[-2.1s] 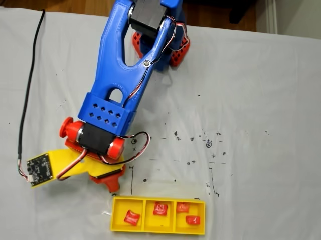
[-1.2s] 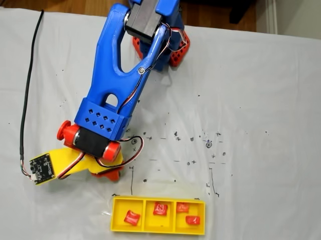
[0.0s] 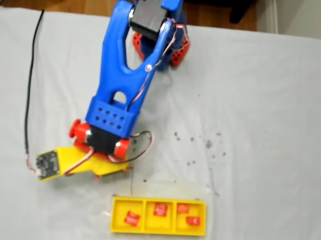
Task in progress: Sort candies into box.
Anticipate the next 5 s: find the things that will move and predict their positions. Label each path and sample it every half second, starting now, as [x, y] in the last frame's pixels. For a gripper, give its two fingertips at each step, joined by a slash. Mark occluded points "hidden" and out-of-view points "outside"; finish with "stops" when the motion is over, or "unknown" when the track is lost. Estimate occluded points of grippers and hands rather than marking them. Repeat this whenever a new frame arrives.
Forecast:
gripper: [120, 184]/[111, 187] [150, 207]/[140, 208] [170, 227]/[159, 227] [176, 235]/[165, 235] [175, 232]/[165, 232] [177, 234]/[143, 236] [166, 223]/[166, 223] [134, 182]/[134, 182] [102, 144]/[101, 144] [93, 145]/[70, 148] [89, 153]/[52, 159]

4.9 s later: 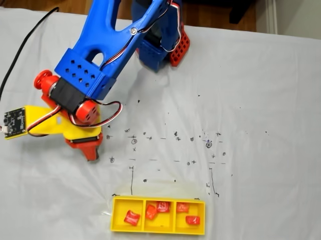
gripper: [90, 151]/[54, 157] [91, 155]/[51, 161] [94, 155]/[56, 161] [94, 158]/[62, 162] [93, 159]/[83, 161] [93, 177]/[82, 179] [114, 213]/[103, 211] [129, 225]/[117, 223] [134, 228]/[123, 226] [138, 237]/[127, 235] [139, 237]/[122, 233]

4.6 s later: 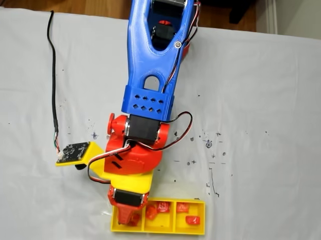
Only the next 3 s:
gripper: [139, 237]/[128, 235] [139, 237]/[115, 232] [139, 235]/[130, 234] [173, 184]/[173, 184] [186, 159]/[186, 159] [181, 133]/[181, 133] [178, 134]/[178, 134]

